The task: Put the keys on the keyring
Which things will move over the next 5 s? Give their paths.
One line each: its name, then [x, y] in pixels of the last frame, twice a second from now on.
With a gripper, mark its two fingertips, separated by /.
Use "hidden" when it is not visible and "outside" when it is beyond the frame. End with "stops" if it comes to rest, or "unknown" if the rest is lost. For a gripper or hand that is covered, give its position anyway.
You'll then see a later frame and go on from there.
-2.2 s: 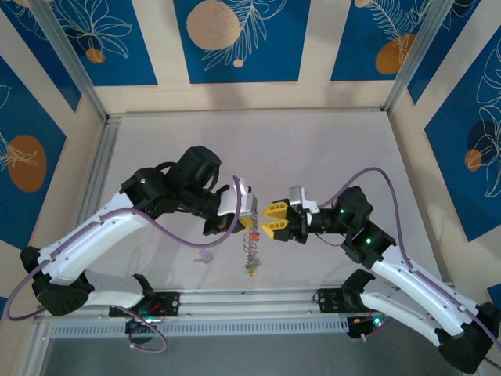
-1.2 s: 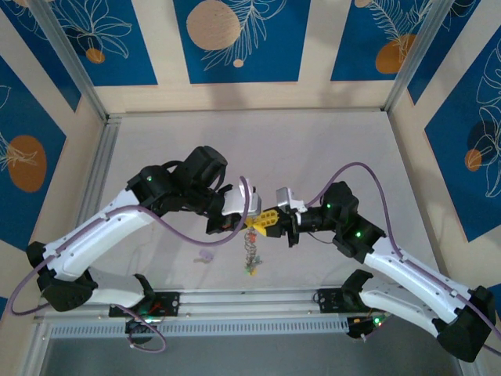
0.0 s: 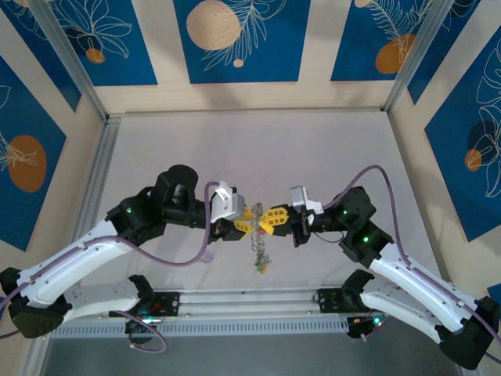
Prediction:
large metal keyring with tagged keys: [259, 237] [255, 235] [255, 238] [252, 228] [228, 195] [186, 169] [175, 180] [174, 185] [168, 177] [177, 185] [175, 185]
robot's left gripper: [253, 220]/[253, 229] [256, 225]/[256, 225] [254, 226]/[254, 226] [251, 219]/[251, 219] [219, 177]/[219, 177] [180, 161]/[180, 161] [164, 168]/[164, 168] stops
robot's right gripper: [260, 221]/[260, 221] [259, 221]/[259, 220] [271, 234]/[271, 217] [268, 230]/[271, 213] [260, 238]/[265, 227] [231, 255]/[232, 243] [207, 253]/[207, 241] [211, 260]/[210, 249] [210, 262]/[209, 254] [209, 258]/[209, 258] [215, 254]/[215, 254]

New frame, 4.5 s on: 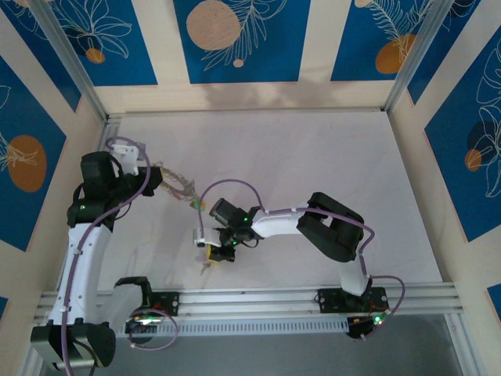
key with purple tag: [204, 262] [213, 258] [220, 255] [225, 250] [229, 249] [230, 251] [230, 251] [229, 250] [230, 251] [235, 255] [234, 247]
robot's right gripper: [209, 258]/[209, 258] [215, 254]/[215, 254] [224, 249]/[224, 249] [226, 240]/[226, 240] [227, 238]/[227, 238] [226, 241]/[228, 236] [225, 242]/[228, 235] [225, 242]/[227, 236] [224, 243]/[225, 240] [231, 247]/[231, 247] [232, 243]/[232, 243]

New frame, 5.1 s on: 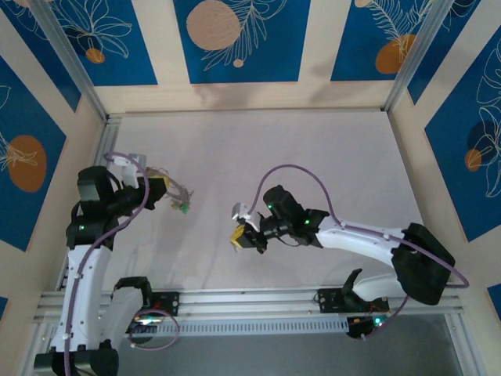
large metal keyring with tagged keys: [171, 187] [190, 211] [204, 222] [214, 227] [214, 223] [215, 222] [214, 223] [213, 224] [213, 223] [216, 225] [219, 228]
key with purple tag: [234, 245] [235, 224] [226, 217] [216, 214] [215, 214] [215, 215] [214, 214] [213, 213] [213, 215] [215, 218] [218, 220]
robot's left gripper: [167, 179]/[167, 179] [183, 194]/[183, 194] [199, 207]/[199, 207] [210, 213]/[210, 213] [211, 214]/[211, 214] [211, 213]/[211, 213] [210, 212]/[210, 212] [209, 211]/[209, 211] [207, 211]/[207, 211] [212, 212]/[212, 212] [214, 216]/[214, 216]
robot's right gripper: [233, 239]/[233, 239] [235, 213]/[235, 213] [226, 206]/[226, 205] [216, 205]/[216, 205] [214, 207]/[214, 206] [214, 205]/[214, 204] [215, 203]/[215, 203] [215, 202]/[215, 202] [214, 206]/[215, 202] [228, 220]/[228, 202] [224, 225]/[222, 208]

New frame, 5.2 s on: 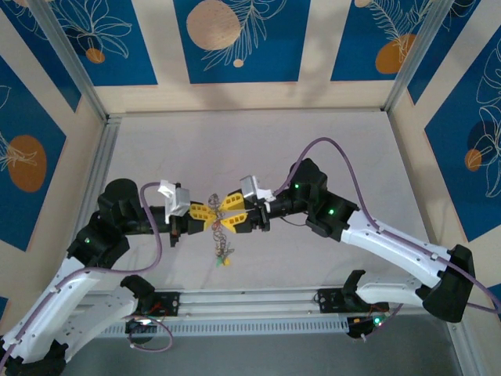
robot's left gripper: [215, 216]/[215, 216] [215, 217]/[215, 217] [212, 215]/[212, 215] [213, 212]/[213, 216] [205, 198]/[209, 211] [211, 207]/[214, 220] [213, 215]/[214, 224] [216, 220]/[216, 220] [212, 217]/[214, 229] [216, 215]/[218, 225] [220, 220]/[220, 220]

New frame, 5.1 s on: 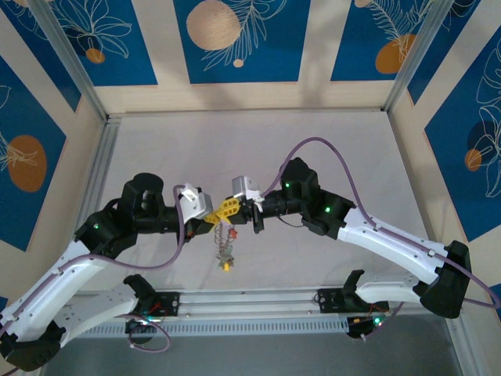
large metal keyring with tagged keys: [223, 237] [215, 230] [216, 230] [217, 230] [216, 228] [214, 229] [216, 228] [218, 228] [217, 233] [217, 232] [222, 241]
key with purple tag: [224, 229] [225, 222] [220, 222] [218, 222] [218, 222] [217, 220] [220, 218] [219, 218] [216, 222] [219, 225] [220, 233]
robot's left gripper: [220, 220]/[220, 220] [213, 218]/[213, 218] [211, 216]/[211, 216] [209, 216]/[209, 216] [211, 215]/[211, 215] [211, 215]/[211, 215] [211, 215]/[211, 215] [211, 216]/[211, 216] [211, 219]/[211, 219] [214, 224]/[214, 224] [216, 225]/[216, 225]
robot's right gripper: [217, 214]/[217, 213] [219, 209]/[219, 209] [224, 198]/[224, 198] [227, 207]/[228, 196] [219, 223]/[219, 207] [219, 211]/[219, 211] [221, 209]/[221, 209] [219, 210]/[219, 207] [219, 206]/[220, 199] [232, 225]/[231, 204] [221, 228]/[220, 219]

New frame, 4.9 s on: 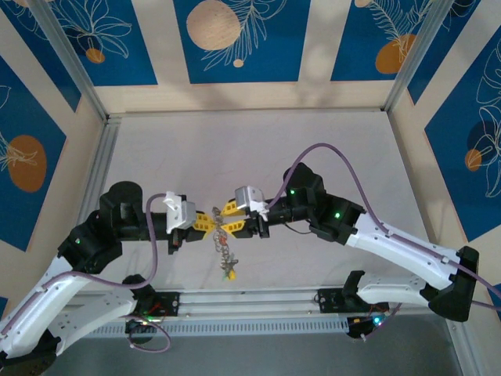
large metal keyring with tagged keys: [222, 241] [221, 238] [217, 240] [214, 245] [218, 226] [219, 237] [216, 232] [218, 228] [218, 235] [215, 227] [216, 229]
key with purple tag: [220, 233] [219, 233] [221, 232] [222, 233] hidden [219, 231] [217, 227] [218, 222] [221, 225] [217, 221] [217, 221]
robot's left gripper: [215, 225]/[215, 225] [216, 225]/[216, 225] [210, 208]/[213, 222] [215, 212]/[217, 221] [216, 218]/[216, 218] stops
robot's right gripper: [222, 228]/[221, 216] [219, 226]/[219, 226] [220, 216]/[220, 215] [218, 219]/[218, 219] [218, 219]/[218, 219] [216, 222]/[216, 216] [218, 220]/[218, 214] [221, 218]/[221, 217] [220, 218]/[220, 217] [224, 217]/[224, 217] [232, 230]/[232, 215]

